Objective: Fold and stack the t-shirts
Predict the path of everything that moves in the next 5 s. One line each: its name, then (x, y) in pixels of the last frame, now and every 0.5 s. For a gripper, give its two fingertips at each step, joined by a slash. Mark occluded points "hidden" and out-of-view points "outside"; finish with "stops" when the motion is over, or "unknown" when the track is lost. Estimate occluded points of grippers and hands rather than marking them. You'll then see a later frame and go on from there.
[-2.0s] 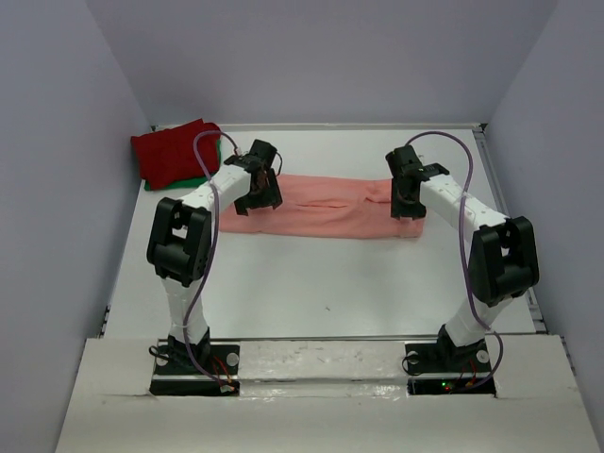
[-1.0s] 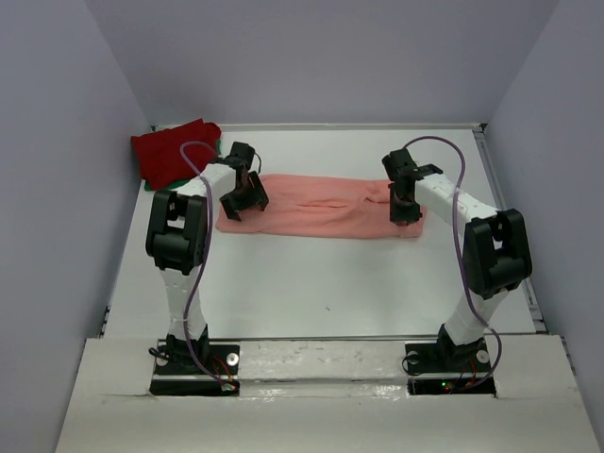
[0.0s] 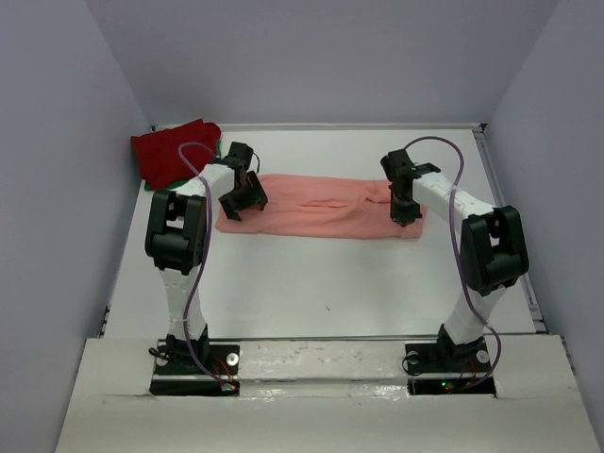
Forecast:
robot's right gripper: (405, 224)/(405, 224) (401, 223)/(412, 223) (394, 212)/(406, 212) (398, 218)/(398, 218) (414, 221)/(414, 221) (433, 215)/(433, 215) (440, 202)/(440, 202) (427, 215)/(443, 217) (408, 225)/(418, 227) (407, 236)/(415, 239) (414, 234)/(422, 237)

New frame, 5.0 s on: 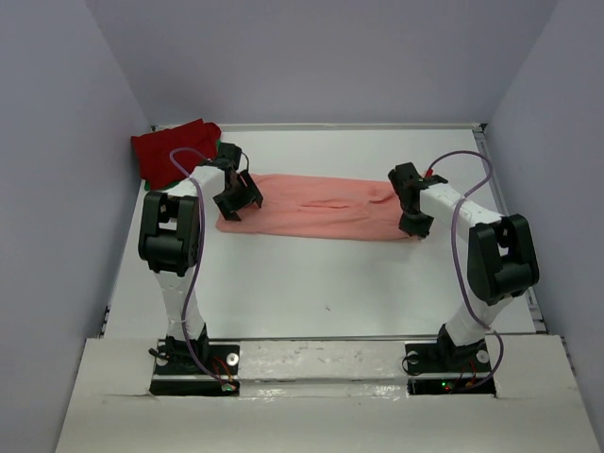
robot's left gripper: (241, 219)/(260, 208) (241, 219)/(260, 208) (241, 219)/(260, 208) (242, 219)/(262, 207) (243, 219)/(263, 207) (243, 219)/(262, 207) (237, 210)/(259, 204) (239, 202)/(245, 200) (248, 189)/(248, 189) (257, 199)/(257, 199) (257, 201)/(257, 201)
robot's right gripper: (414, 234)/(422, 237) (418, 238)/(418, 238) (435, 235)/(435, 235) (443, 235)/(443, 235) (439, 222)/(458, 233) (433, 195)/(433, 195) (400, 213)/(400, 213) (397, 217)/(397, 217) (400, 219)/(400, 219) (403, 200)/(403, 200) (404, 210)/(404, 210)

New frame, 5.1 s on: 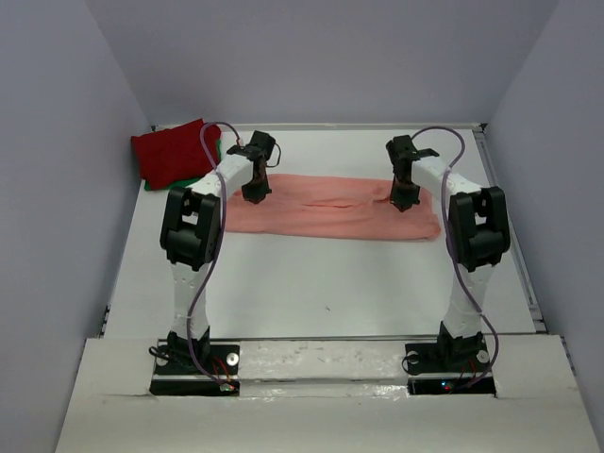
pink t-shirt: (331, 208) (331, 208) (330, 210) (333, 219) (341, 228) (353, 238) stops
robot's left gripper: (257, 202)/(257, 202) (261, 206)/(261, 206) (264, 219)/(264, 219) (295, 245)/(295, 245) (324, 273)/(324, 273) (365, 290)/(365, 290) (367, 276)/(367, 276) (346, 216)/(346, 216) (319, 187)/(319, 187) (333, 197)/(333, 197) (333, 210)/(333, 210)
robot's right gripper: (404, 210)/(404, 210) (401, 211)/(401, 211) (397, 202)/(397, 202) (389, 190)/(389, 190) (374, 180)/(374, 180) (364, 175)/(364, 175) (362, 173)/(362, 173) (361, 161)/(361, 161) (380, 173)/(380, 173) (388, 217)/(388, 217) (384, 223)/(384, 223)

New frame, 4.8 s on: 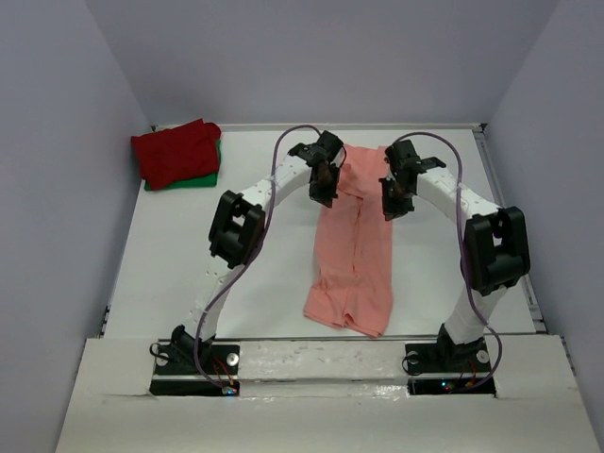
robot's left gripper: (332, 206)/(332, 206) (333, 212)/(333, 212) (331, 212)/(331, 212) (326, 208)/(326, 208) (321, 207)/(321, 207) (321, 207)/(321, 207) (321, 207)/(321, 207) (318, 211)/(318, 211) (322, 183)/(322, 183) (330, 204)/(330, 204) (337, 210)/(337, 210)
robot's right gripper: (386, 218)/(386, 218) (383, 233)/(383, 233) (380, 228)/(380, 228) (375, 217)/(375, 217) (373, 212)/(373, 212) (375, 220)/(375, 220) (376, 229)/(376, 229) (380, 237)/(380, 237) (379, 209)/(380, 209) (374, 208)/(374, 208) (372, 209)/(372, 209)

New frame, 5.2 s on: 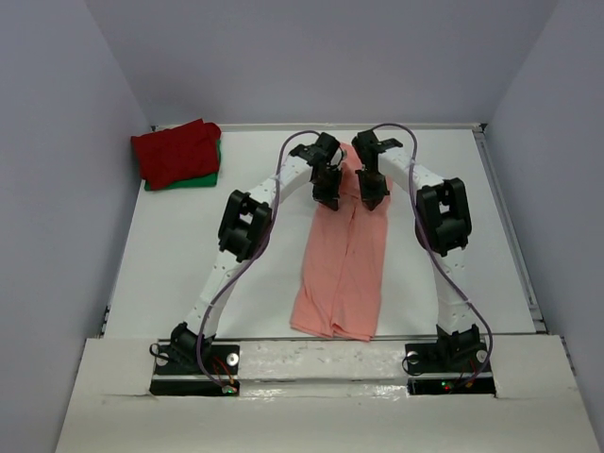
pink t-shirt: (345, 242) (348, 228) (343, 220) stops
robot's left gripper: (337, 209)/(337, 209) (328, 198)/(328, 198) (328, 189)/(328, 189) (319, 188)/(334, 186) (307, 134)/(335, 136) (278, 238)/(303, 238) (286, 270)/(306, 265) (285, 288)/(305, 278) (295, 292)/(314, 281) (301, 297)/(318, 286) (297, 303)/(310, 295)
robot's right gripper: (372, 208)/(372, 208) (363, 190)/(363, 190) (364, 187)/(364, 187) (362, 186)/(367, 184) (372, 165)/(383, 162) (377, 251)/(389, 252) (379, 285)/(390, 290) (380, 293)/(390, 299) (377, 294)/(386, 300) (371, 296)/(381, 301) (368, 293)/(378, 298)

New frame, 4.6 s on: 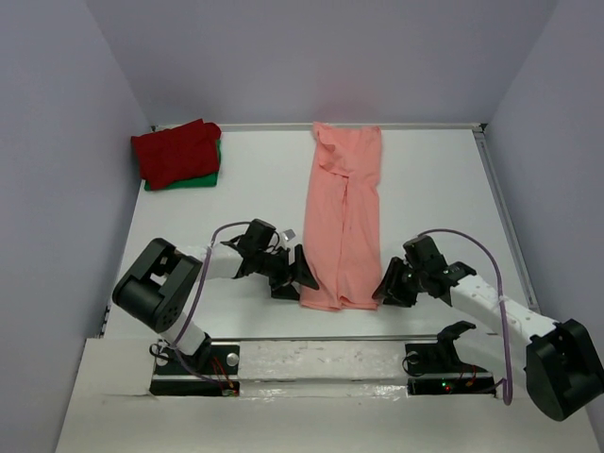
robot's left gripper: (301, 298)/(319, 287) (297, 303)/(310, 296) (300, 303)/(309, 298) (307, 300)/(307, 300) (307, 300)/(307, 300) (307, 300)/(307, 300) (307, 300)/(307, 300) (300, 302)/(300, 302) (296, 299)/(296, 299) (300, 294)/(300, 294) (312, 263)/(312, 263)
robot's right gripper: (371, 297)/(381, 302) (368, 293)/(377, 298) (367, 291)/(377, 296) (367, 291)/(377, 296) (372, 298)/(382, 303) (370, 303)/(379, 308) (370, 306)/(370, 306) (366, 311)/(366, 311) (372, 303)/(372, 303) (374, 294)/(374, 294) (368, 276)/(368, 276)

